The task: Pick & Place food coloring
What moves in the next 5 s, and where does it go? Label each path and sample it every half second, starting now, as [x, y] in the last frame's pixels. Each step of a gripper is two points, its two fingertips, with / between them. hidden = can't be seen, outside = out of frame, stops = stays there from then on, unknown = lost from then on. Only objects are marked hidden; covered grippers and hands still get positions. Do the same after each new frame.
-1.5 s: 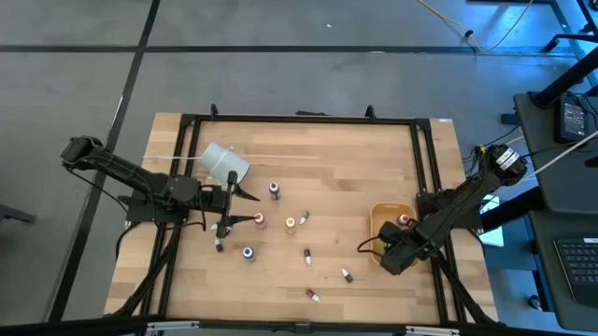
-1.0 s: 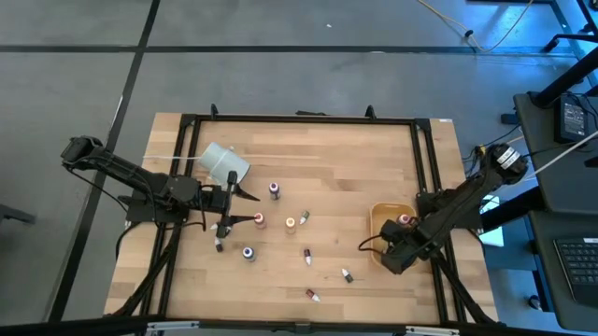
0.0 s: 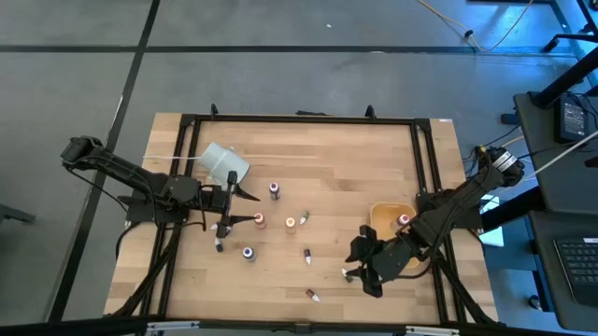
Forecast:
robot's right gripper: [347, 274]/[347, 262] [344, 283]/[343, 263] [346, 283]/[351, 265] [345, 284]/[353, 267] [344, 283]/[352, 266] [347, 278]/[352, 267] [349, 273]/[350, 269] [357, 266]/[358, 260] [387, 250]/[389, 245] [389, 254]/[391, 249] [388, 256]/[391, 252]

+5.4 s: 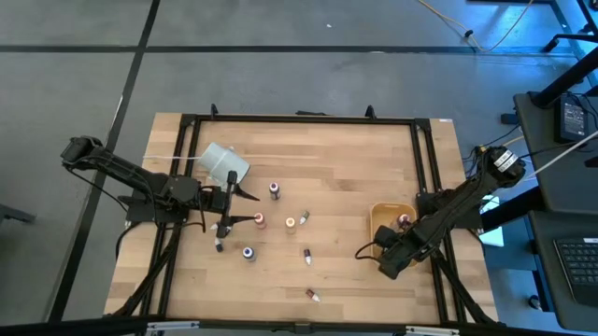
robot's left gripper: [261, 201]/[258, 217] [261, 201]/[258, 217] [261, 201]/[258, 217] [261, 201]/[258, 217] [261, 201]/[258, 217] [261, 201]/[258, 217] [261, 201]/[258, 217] [261, 201]/[258, 217] [259, 184]/[261, 197] [277, 173]/[280, 185] [280, 178]/[283, 190]
robot's right gripper: [388, 258]/[392, 251] [382, 265]/[387, 257] [360, 251]/[363, 243] [328, 228]/[327, 217] stops

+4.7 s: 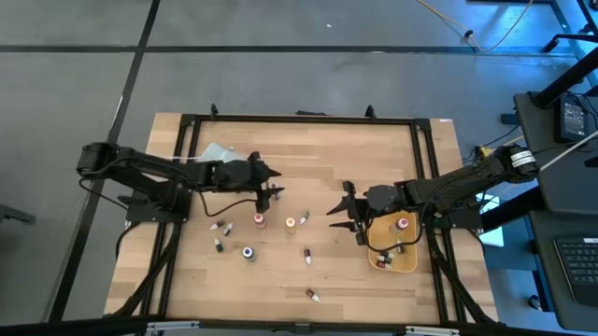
purple bottle with white cap: [274, 190] [274, 190] [274, 190] [279, 188] [306, 187] [339, 200] [341, 205] stops
robot's left gripper: [281, 176]/[284, 188] [278, 180]/[281, 192] [273, 181]/[276, 191] [275, 182]/[277, 188] [309, 179]/[310, 186] [345, 195]/[345, 201] [342, 198]/[343, 205] [343, 198]/[343, 206] [343, 199]/[344, 206] [344, 197]/[345, 208] [340, 193]/[339, 208]
robot's right gripper: [329, 226]/[327, 215] [329, 226]/[327, 215] [329, 226]/[327, 215] [329, 226]/[327, 215] [353, 228]/[349, 217] [361, 238]/[356, 227] [361, 238]/[357, 227] [361, 238]/[357, 227] [362, 238]/[357, 227] [362, 238]/[357, 227] [359, 234]/[355, 223]

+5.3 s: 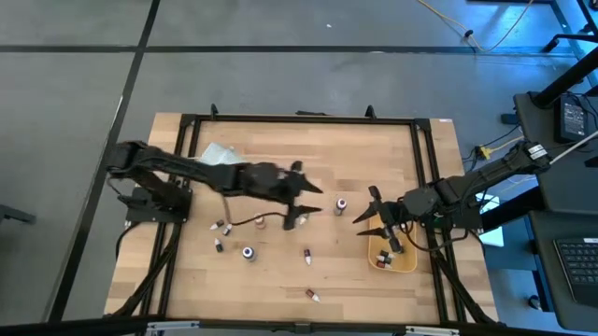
robot's left gripper: [320, 194]/[319, 209] [278, 199]/[276, 214] [275, 204]/[272, 220] stops
robot's right gripper: [357, 235]/[353, 224] [357, 239]/[351, 222] [346, 214]/[347, 199] [340, 212]/[340, 198] [341, 212]/[341, 200] [342, 210]/[342, 203] [372, 218]/[373, 210] [391, 222]/[394, 215] [391, 226]/[395, 219] [391, 225]/[394, 217] [389, 221]/[393, 214]

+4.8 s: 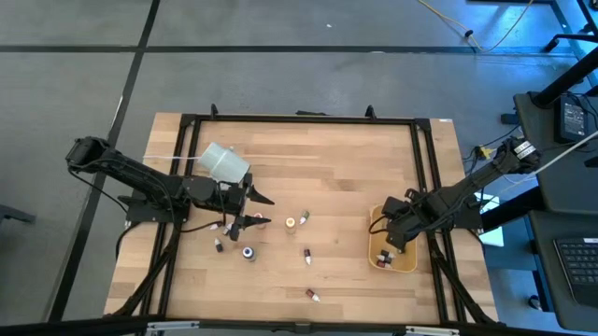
small olive bottle with white cap: [304, 217] [304, 217] [304, 217] [304, 217] [304, 217] [304, 217] [304, 217] [304, 217] [303, 217] [303, 217] [324, 227]
robot's right gripper: [391, 225]/[394, 217] [392, 225]/[395, 218] [392, 224]/[396, 215] [391, 226]/[397, 213] [365, 218]/[369, 203] [343, 223]/[344, 207] [311, 222]/[308, 208] [305, 224]/[301, 211] [308, 222]/[305, 214] [307, 220]/[306, 216] [317, 223]/[316, 219]

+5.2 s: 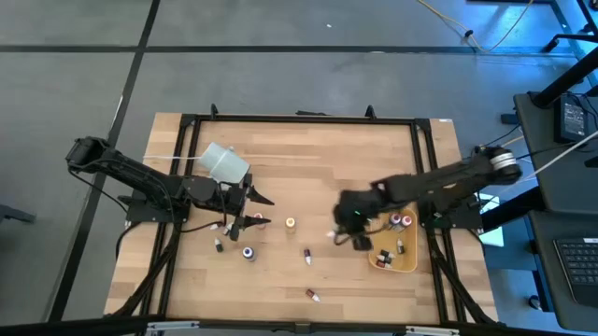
small olive bottle with white cap: [335, 231] [380, 243] hidden hidden hidden hidden hidden [391, 243] stops
robot's right gripper: [341, 235]/[340, 231] [387, 246]/[388, 242] [393, 254]/[394, 249] [391, 254]/[393, 249] [393, 256]/[395, 249] [384, 248]/[387, 240] [342, 243]/[343, 234] [327, 237]/[326, 222] [304, 229]/[302, 210] [287, 232]/[285, 215] [290, 230]/[288, 218]

